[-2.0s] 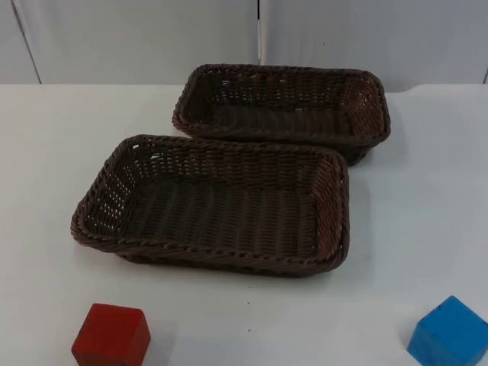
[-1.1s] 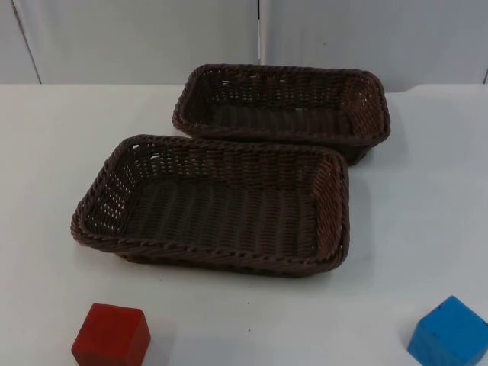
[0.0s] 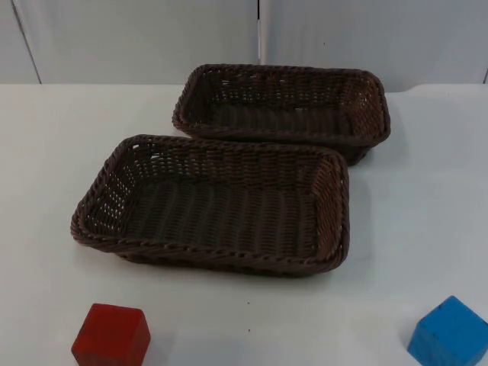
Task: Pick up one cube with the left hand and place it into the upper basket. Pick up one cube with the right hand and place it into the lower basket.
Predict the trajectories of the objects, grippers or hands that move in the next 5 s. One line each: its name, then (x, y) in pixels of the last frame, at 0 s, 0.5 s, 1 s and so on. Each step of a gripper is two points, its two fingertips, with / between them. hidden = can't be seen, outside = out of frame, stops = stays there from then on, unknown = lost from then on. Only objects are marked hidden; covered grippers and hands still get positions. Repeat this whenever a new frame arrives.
red cube: (111, 339) (111, 339) (111, 339) (111, 339) (111, 339) (109, 341) (100, 343) (84, 340) (85, 314) (72, 204) (70, 194)
robot's left gripper: outside outside/(6, 243) outside/(43, 259) (26, 281)/(107, 297) (50, 315)/(129, 325) (55, 327)/(134, 329) (55, 330)/(133, 332) (74, 332)/(117, 331) (78, 306)/(122, 304) (63, 192)/(109, 188) (60, 179)/(106, 176)

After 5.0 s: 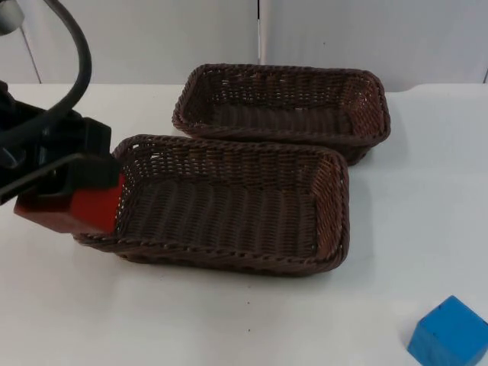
red cube: (70, 194) (80, 143) (148, 72) (202, 72) (234, 80) (249, 106) (262, 109) stops
robot's left gripper: (60, 179)/(106, 176) (73, 117)/(119, 111) (142, 58)/(183, 55) (197, 57)/(231, 56) (233, 61)/(262, 61) (245, 95)/(272, 93) (244, 98)/(292, 89) (252, 36)/(306, 24) (225, 14)/(284, 8) outside outside

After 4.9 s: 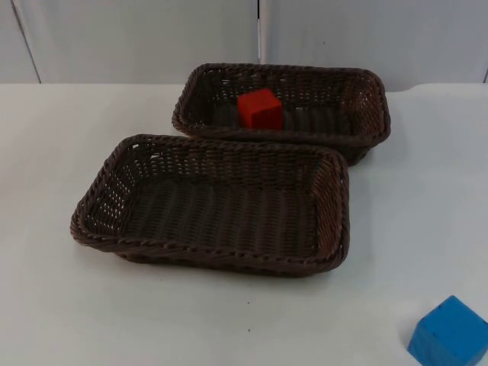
robot's right gripper: outside outside outside outside outside outside outside outside outside outside (446, 286)/outside

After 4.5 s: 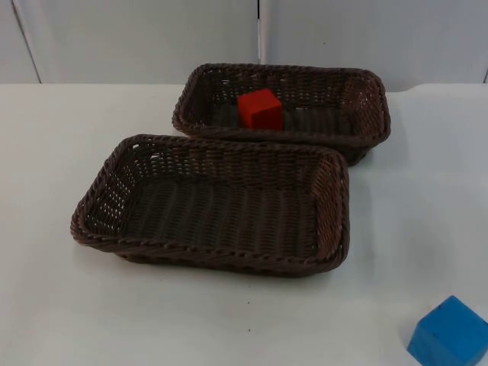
blue cube: (449, 336) (449, 336) (449, 336) (449, 336) (449, 332) (465, 278) (485, 176) (486, 143) (443, 147) (369, 151) (295, 155)
robot's right gripper: outside (446, 286)/outside (432, 326)/(484, 284) (422, 349)/(469, 306) (419, 359)/(450, 329) (428, 288)/(459, 263) outside outside outside (416, 161)/(453, 139) (267, 155)/(299, 135)

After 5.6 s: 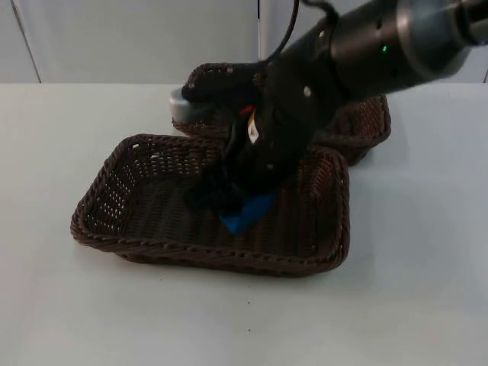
blue cube: (244, 201) (244, 213) (237, 209) stops
robot's right gripper: (217, 207)/(246, 191) (218, 218)/(247, 202) (213, 187)/(258, 165) (236, 101)/(288, 80) (267, 95)/(322, 74) (321, 106)/(377, 81) (397, 108)/(455, 79) (479, 139)/outside outside outside outside

